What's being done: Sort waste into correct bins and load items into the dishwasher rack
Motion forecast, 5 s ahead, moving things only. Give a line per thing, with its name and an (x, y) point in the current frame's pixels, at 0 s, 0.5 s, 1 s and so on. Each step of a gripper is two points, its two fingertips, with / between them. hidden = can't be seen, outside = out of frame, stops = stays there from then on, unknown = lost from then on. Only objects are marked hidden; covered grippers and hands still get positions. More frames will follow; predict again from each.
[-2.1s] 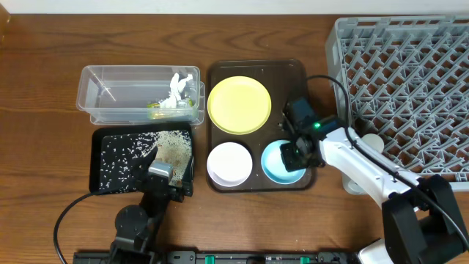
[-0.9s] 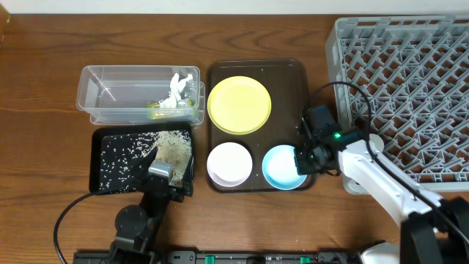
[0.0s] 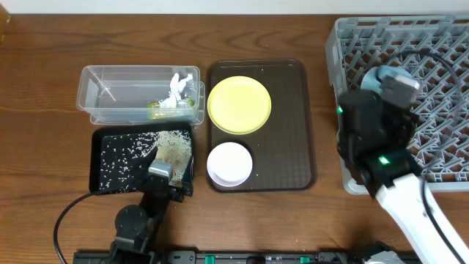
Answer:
light blue bowl: (387, 87) (399, 100) (379, 100) (366, 111) (363, 114) (363, 114) (363, 114) (363, 114) (363, 114) hidden hidden
pale pink bowl: (229, 164) (229, 164) (229, 164) (229, 164) (229, 164) (262, 144) (309, 123) (375, 112) (424, 104) (400, 109) (388, 110)
robot's right gripper: (411, 102)/(411, 102) (412, 102)/(412, 102) (386, 100)/(389, 100) (338, 102)/(356, 99) (247, 158)/(258, 155) (253, 165)/(253, 165) (362, 115)/(362, 115) (465, 109)/(465, 109) (437, 105)/(437, 105) (394, 101)/(410, 99) (327, 102)/(348, 99)

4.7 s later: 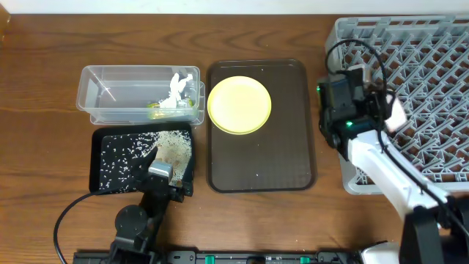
yellow plate: (239, 105) (239, 105) (241, 109) (244, 119) (355, 82) (439, 79) (441, 87) (436, 83) (434, 88) (420, 95) (428, 98)
robot's right gripper: (372, 98)/(393, 95) (282, 119)/(301, 117) (259, 122)/(272, 126) (278, 125)/(278, 125) (409, 93)/(409, 93) outside (460, 79)/(460, 79) (452, 69)/(452, 69) (455, 77)/(455, 77) (393, 74)/(430, 60) (281, 129)/(320, 108)

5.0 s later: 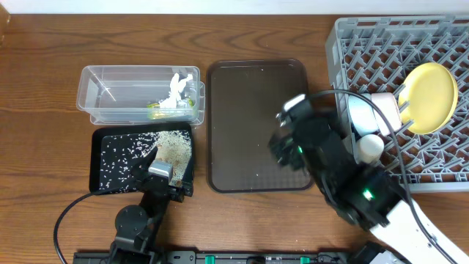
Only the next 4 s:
robot's right gripper: (273, 135)/(312, 114) (240, 179)/(270, 152) (316, 165)/(358, 134) (337, 170)/(381, 155) (321, 162)/(359, 146) stops

